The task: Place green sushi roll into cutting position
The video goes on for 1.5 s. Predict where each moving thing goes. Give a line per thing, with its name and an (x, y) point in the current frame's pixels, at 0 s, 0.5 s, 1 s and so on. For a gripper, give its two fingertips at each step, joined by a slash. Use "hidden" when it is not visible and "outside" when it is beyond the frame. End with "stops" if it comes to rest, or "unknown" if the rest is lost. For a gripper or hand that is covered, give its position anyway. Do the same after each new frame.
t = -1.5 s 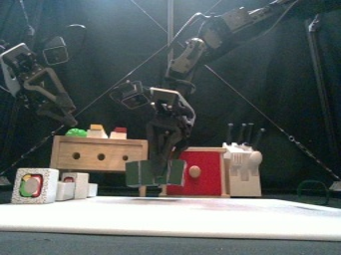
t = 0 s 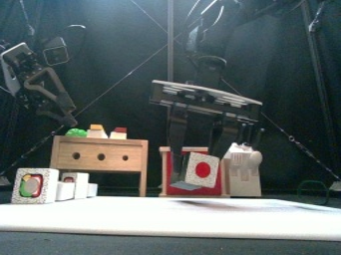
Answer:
green sushi roll: (198, 170) (195, 177) (197, 185) (196, 189)
right gripper: (177, 172)/(212, 174) (176, 181)/(210, 181) (174, 183)/(213, 184) (167, 180)/(214, 181)

